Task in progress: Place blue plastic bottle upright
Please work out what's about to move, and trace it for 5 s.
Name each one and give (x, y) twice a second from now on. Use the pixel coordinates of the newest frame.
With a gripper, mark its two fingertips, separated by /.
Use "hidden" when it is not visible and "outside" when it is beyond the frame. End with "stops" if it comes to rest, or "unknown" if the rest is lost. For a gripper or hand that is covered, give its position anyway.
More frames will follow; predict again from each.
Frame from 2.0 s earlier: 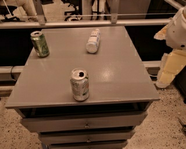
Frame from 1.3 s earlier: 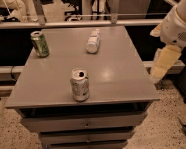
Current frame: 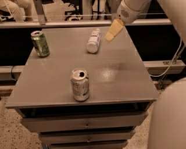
clear plastic water bottle: (94, 41) (94, 41) (94, 41) (94, 41) (94, 41) (94, 41) (94, 41) (94, 40) (96, 39) (105, 30) (115, 21)
robot gripper with yellow fingers: (107, 42)/(115, 24) (104, 40)/(114, 23) (100, 38)/(116, 24) (92, 36)/(116, 25) (83, 32)/(111, 27) (76, 32)/(107, 30) (72, 37)/(103, 36) (79, 39)/(102, 39) (90, 39)/(102, 38) (98, 30)/(109, 28) (107, 21)/(117, 17)

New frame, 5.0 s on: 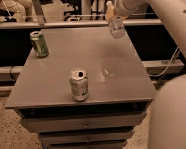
clear plastic water bottle: (115, 21) (116, 25) (116, 25) (114, 22) (112, 20) (111, 24) (110, 27) (109, 29) (109, 30) (110, 33) (111, 35)
robot gripper with yellow fingers: (107, 21)/(117, 17) (108, 25)/(115, 19) (108, 25)/(114, 18) (106, 22)/(112, 15) (103, 21)/(110, 14) (103, 26)/(109, 18) (103, 31)/(109, 21) (104, 33)/(109, 24) (104, 34)/(110, 26) (105, 36)/(111, 28) (106, 38)/(112, 31)

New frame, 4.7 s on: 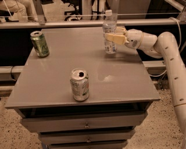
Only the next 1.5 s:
clear plastic water bottle: (110, 33) (111, 36) (112, 37) (112, 38)
robot gripper with yellow fingers: (105, 37)/(111, 29) (107, 39)/(113, 32) (109, 43)/(114, 33) (112, 49)/(114, 33)

